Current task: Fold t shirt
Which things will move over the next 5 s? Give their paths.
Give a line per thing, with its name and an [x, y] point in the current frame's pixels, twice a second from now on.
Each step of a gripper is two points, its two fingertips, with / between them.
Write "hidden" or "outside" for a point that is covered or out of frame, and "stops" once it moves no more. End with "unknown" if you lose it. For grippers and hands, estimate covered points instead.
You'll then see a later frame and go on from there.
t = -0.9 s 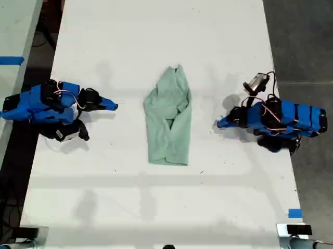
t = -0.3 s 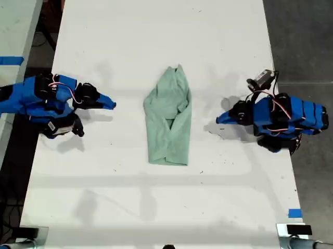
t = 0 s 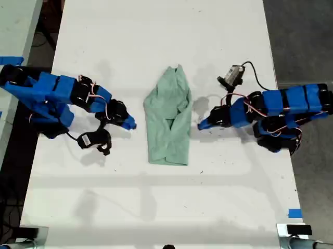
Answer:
green t-shirt: [169, 118] [169, 118] [168, 119] [169, 120] [170, 121] [172, 110] [173, 103] stops
robot's left gripper: [135, 129]/[137, 129] [154, 153]/[161, 154] [157, 155]/[158, 156] [157, 159]/[157, 159] [161, 143]/[161, 143] [157, 72]/[161, 69] [132, 67]/[132, 67] [118, 122]/[118, 122] [115, 127]/[115, 127] [115, 124]/[115, 124] [115, 123]/[115, 123]
robot's right gripper: [198, 125]/[199, 125] [191, 145]/[197, 145] [185, 152]/[187, 152] [180, 157]/[181, 157] [179, 141]/[180, 140] [214, 72]/[225, 76] [235, 75]/[236, 75] [219, 143]/[219, 143] [223, 129]/[224, 129] stops

